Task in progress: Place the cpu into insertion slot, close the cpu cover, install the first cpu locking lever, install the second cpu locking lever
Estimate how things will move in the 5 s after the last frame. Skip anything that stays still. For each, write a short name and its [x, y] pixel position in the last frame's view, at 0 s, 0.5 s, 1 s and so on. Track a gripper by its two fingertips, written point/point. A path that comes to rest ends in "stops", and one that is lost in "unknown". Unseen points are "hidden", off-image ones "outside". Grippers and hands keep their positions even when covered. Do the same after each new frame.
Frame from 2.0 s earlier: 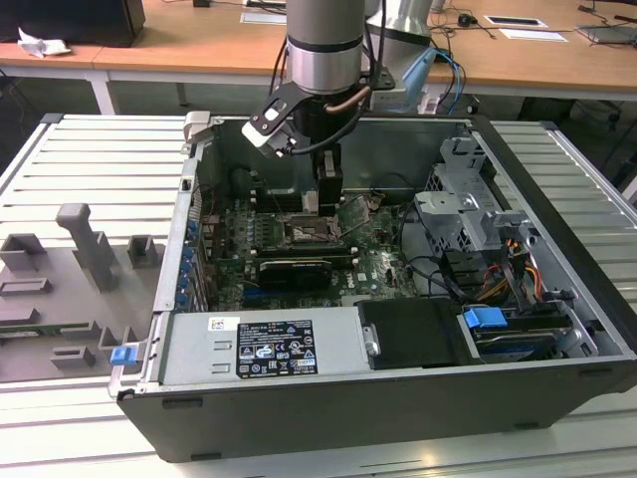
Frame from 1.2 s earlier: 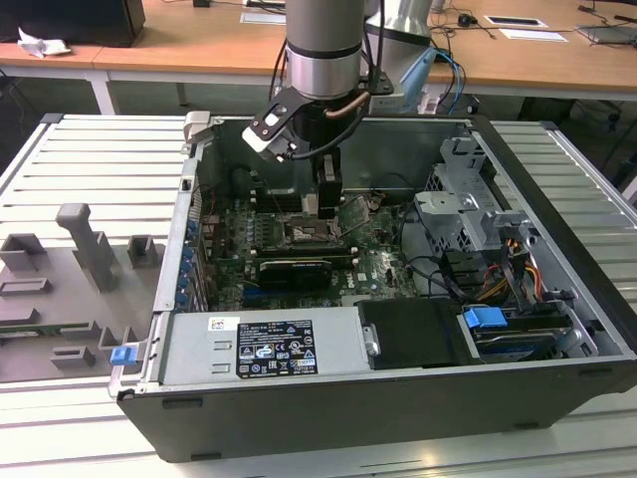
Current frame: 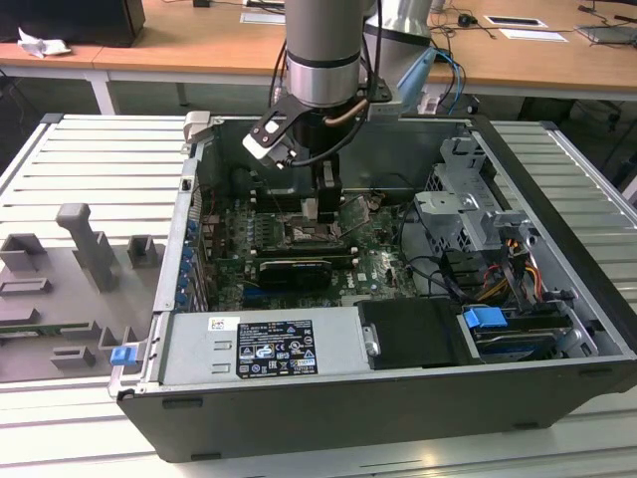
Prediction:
silver CPU chip: [317, 209] [317, 211] [317, 213] [317, 215] [317, 216] [315, 216] [313, 216] stops
gripper: [326, 227]/[322, 205] [325, 230]/[322, 208] [325, 232]/[322, 210] [325, 233]/[322, 212] [325, 235]/[321, 213] [323, 234]/[320, 213] [320, 233]/[317, 212] [318, 235]/[315, 214] stops

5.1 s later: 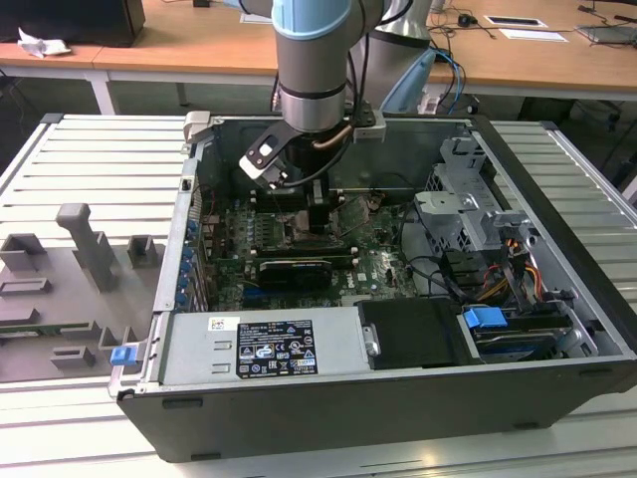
gripper: [317, 238]/[314, 217] [314, 239]/[312, 218] [314, 242]/[311, 222] [314, 244]/[311, 223] [314, 245]/[311, 225] [314, 246]/[311, 223] [315, 244]/[311, 220] [315, 239]/[312, 215] [315, 234]/[313, 219] [314, 227]/[314, 224] [314, 225]/[314, 225]

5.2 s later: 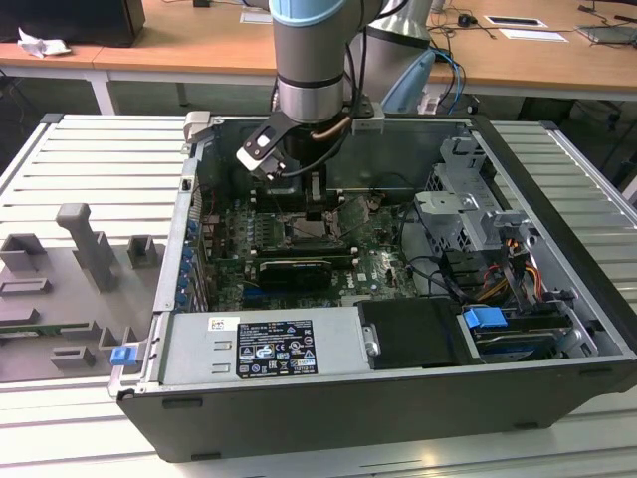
gripper: [314, 224]/[314, 224] [315, 224]/[315, 223] [322, 224]/[322, 224] [322, 218]/[322, 218] [323, 215]/[323, 214] [323, 207]/[323, 207] [324, 202]/[324, 201] [324, 196]/[324, 196] [325, 191]/[325, 190] [326, 186]/[326, 185] [335, 190]/[335, 190]

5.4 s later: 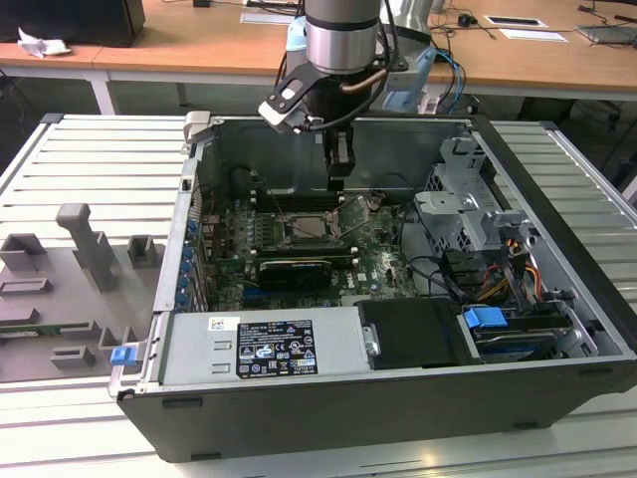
gripper: [335, 194]/[335, 194] [335, 198]/[335, 198] [335, 200]/[335, 200] [336, 201]/[336, 200] [341, 203]/[341, 202] [350, 204]/[350, 204] [359, 204]/[359, 204] [368, 205]/[368, 205] [374, 207]/[374, 207] [378, 207]/[378, 207] [383, 208]/[383, 208]

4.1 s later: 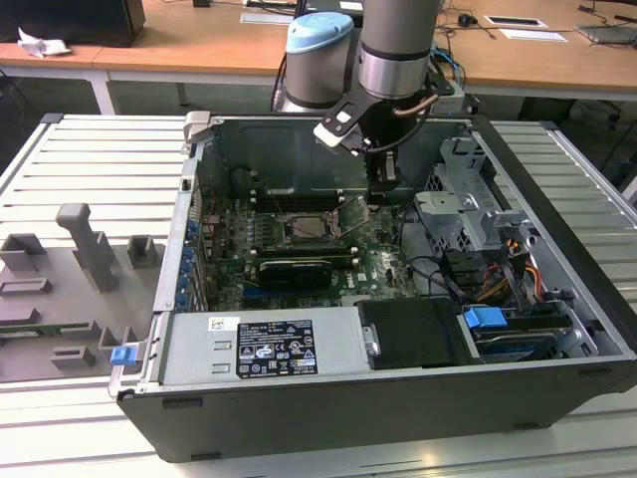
gripper: [374, 207]/[374, 207] [379, 207]/[379, 207] [382, 209]/[382, 209] [381, 215]/[381, 214] [375, 215]/[375, 215] [372, 215]/[372, 215] [369, 215]/[369, 215] [368, 215]/[367, 215] stops

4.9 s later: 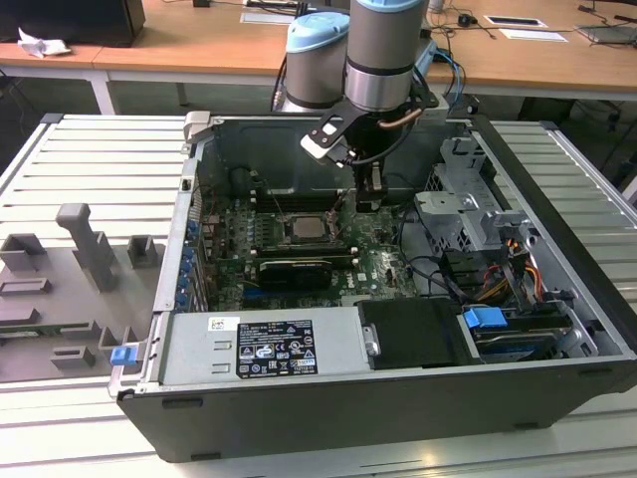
metal CPU socket cover: [342, 211] [340, 210] [337, 210] [334, 209] [317, 222] [311, 227] stops
metal CPU locking lever: [275, 201] [275, 201] [275, 201] [275, 201] [287, 200] [296, 201] [303, 205] stops
gripper: [363, 215]/[363, 215] [361, 215]/[361, 215] [357, 215]/[357, 215] [353, 215]/[353, 215] [342, 216]/[342, 216] [332, 222]/[332, 221] [327, 223]/[327, 223] [318, 224]/[318, 223] [314, 224]/[314, 224] stops

